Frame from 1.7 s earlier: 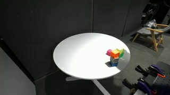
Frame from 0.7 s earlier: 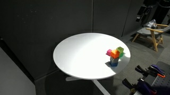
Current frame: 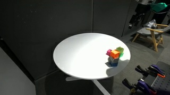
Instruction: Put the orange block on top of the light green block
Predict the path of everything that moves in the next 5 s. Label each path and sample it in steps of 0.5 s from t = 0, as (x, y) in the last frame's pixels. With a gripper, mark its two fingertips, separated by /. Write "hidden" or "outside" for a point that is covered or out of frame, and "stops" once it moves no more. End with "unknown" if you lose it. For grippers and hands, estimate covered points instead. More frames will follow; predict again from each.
gripper: (135, 27)/(130, 29) (134, 31)/(127, 34) (130, 36)/(123, 39) (125, 41)/(118, 44) (122, 45)/(116, 49) (121, 47)/(115, 51) (120, 47)/(114, 51) (119, 47)/(113, 51) (118, 47)/(112, 52) stops

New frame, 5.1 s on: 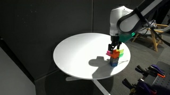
orange block: (115, 54) (115, 54) (116, 54) (117, 51) (122, 47) (126, 43) (129, 38) (133, 34) (131, 35) (128, 37) (126, 38)
gripper: (118, 49)/(112, 53) (118, 50)/(112, 54) (117, 51)/(113, 54) (118, 49)/(115, 51) (123, 45)/(119, 47) (130, 40)/(127, 43) (136, 35)/(134, 37) (136, 32)/(133, 34) (132, 32)/(129, 34) (129, 35)/(126, 37) (128, 37)/(125, 39)

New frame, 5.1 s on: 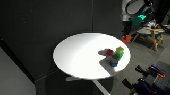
orange block: (126, 39) (124, 40) (123, 42) (122, 43) (122, 44) (121, 45) stops
gripper: (128, 37)/(125, 39) (126, 38)/(123, 40) (124, 40)/(122, 42) (123, 41)/(121, 44) (123, 43)/(120, 45) (122, 43)/(120, 46) (122, 43)/(120, 46) (122, 44)/(120, 46) (123, 42)/(119, 46) (123, 40)/(118, 44) (125, 36)/(120, 40)

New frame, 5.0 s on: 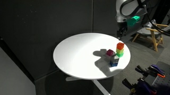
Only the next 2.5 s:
gripper: (125, 36)/(120, 40) (131, 33)/(125, 38) (136, 33)/(130, 37) (140, 31)/(134, 35) (144, 27)/(140, 31) (149, 25)/(146, 29)

